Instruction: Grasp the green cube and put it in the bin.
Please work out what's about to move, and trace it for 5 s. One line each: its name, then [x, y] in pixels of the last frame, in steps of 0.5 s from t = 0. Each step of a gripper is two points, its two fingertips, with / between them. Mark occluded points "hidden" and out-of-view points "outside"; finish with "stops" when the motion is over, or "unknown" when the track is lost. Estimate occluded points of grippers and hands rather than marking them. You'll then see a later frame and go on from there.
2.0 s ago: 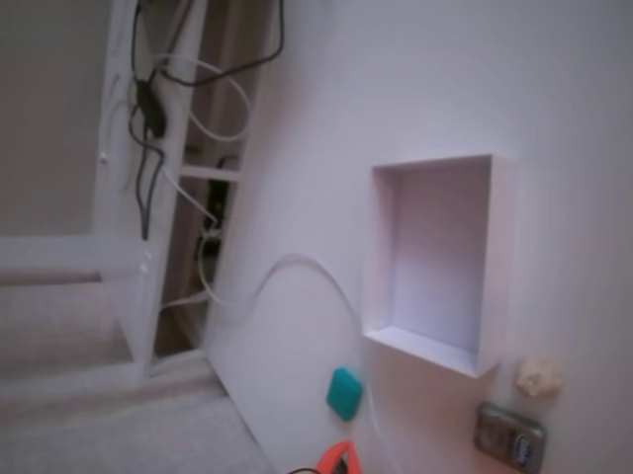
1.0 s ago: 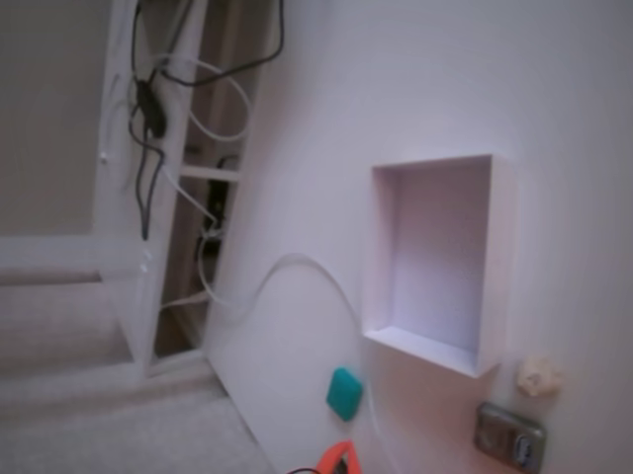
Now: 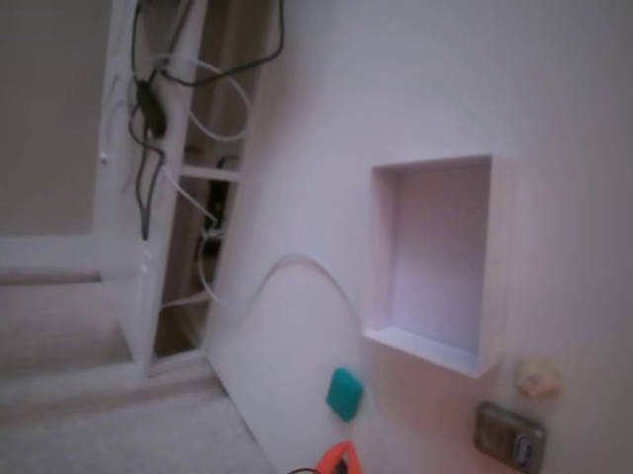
orange gripper: [345, 443]/[351, 442] [345, 443]/[351, 442] [321, 445]/[328, 445] [285, 429]/[297, 435] [267, 395]/[292, 415] [295, 379]/[326, 410] [323, 375]/[352, 410] [333, 374]/[362, 405] [330, 379]/[360, 405] [333, 383]/[362, 406] [336, 386]/[364, 407]

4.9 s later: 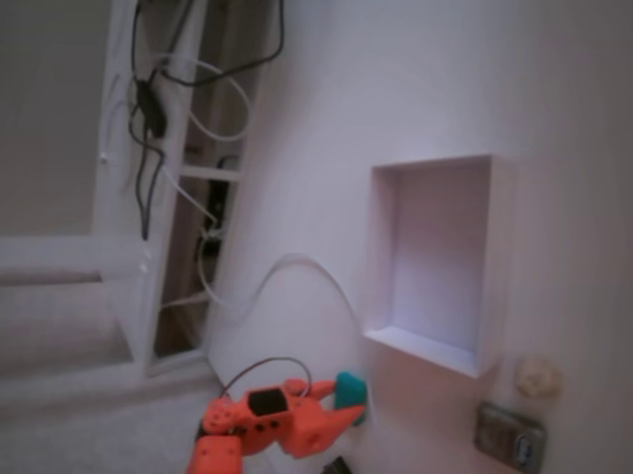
green cube: [350, 399] [350, 398] [349, 397] [337, 378] [289, 335] [363, 262] [411, 261] [418, 305] stops
orange gripper: [336, 386]/[364, 407] [336, 384]/[363, 405] [335, 382]/[363, 404] [323, 365]/[350, 384] [275, 325]/[305, 344] [345, 242]/[382, 278] [393, 237]/[434, 278] [279, 263]/[341, 292] [242, 377]/[306, 379] [226, 467]/[284, 449] [296, 458]/[316, 452]

